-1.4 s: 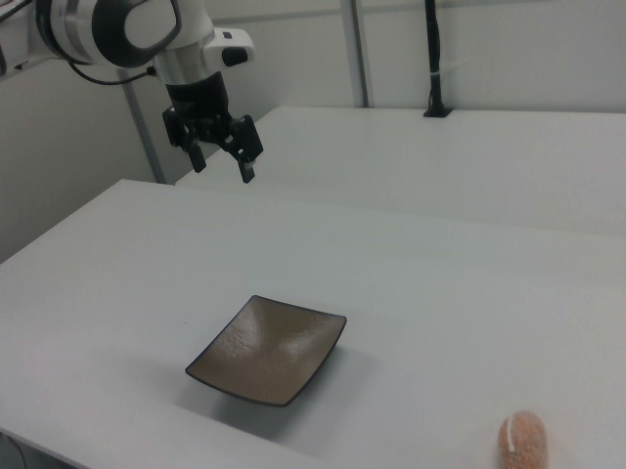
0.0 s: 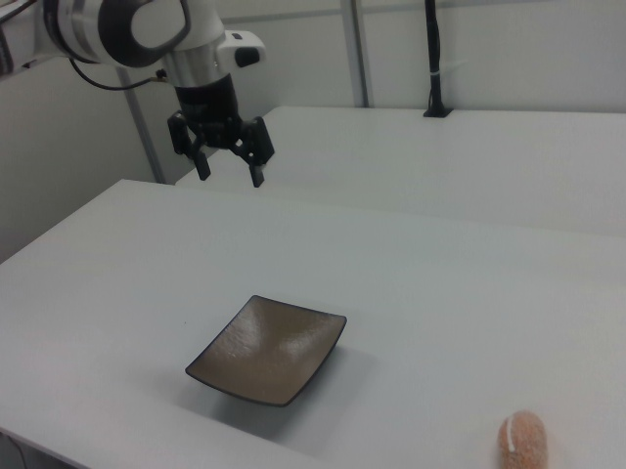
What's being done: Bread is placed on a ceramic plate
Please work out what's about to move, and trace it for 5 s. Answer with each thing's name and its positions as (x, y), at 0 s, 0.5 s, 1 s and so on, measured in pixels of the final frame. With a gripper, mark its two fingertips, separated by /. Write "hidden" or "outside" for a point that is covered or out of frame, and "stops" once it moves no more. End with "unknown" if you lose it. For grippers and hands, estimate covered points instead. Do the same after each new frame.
bread roll: (523, 445) (523, 445) (523, 445) (523, 445) (523, 445) (523, 445) (523, 445) (519, 445) (466, 397) (387, 325) (311, 267)
gripper: (259, 185)/(210, 179) (322, 200)/(265, 198) (408, 227)/(344, 225) (488, 294)/(416, 290) (534, 368)/(464, 361) (546, 420)/(479, 411) (550, 441)/(484, 433) (538, 451)/(502, 447) (522, 436)/(506, 434) (412, 318)/(397, 317) (316, 261)/(301, 259)

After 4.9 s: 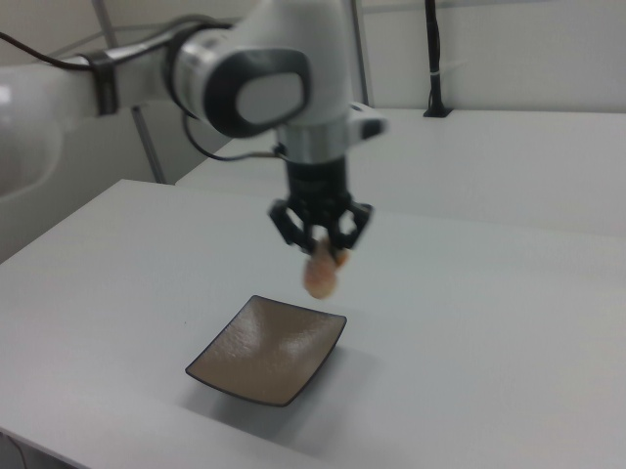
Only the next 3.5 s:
bread roll: (324, 268) (263, 264) (241, 282) (254, 321) (266, 357) stops
gripper: (337, 270)/(322, 269) (261, 247)/(248, 245) (253, 300)/(239, 298) (276, 357)/(260, 355) (290, 351)/(249, 347) (262, 262)/(213, 257) (228, 204)/(184, 191) (239, 177)/(197, 163)

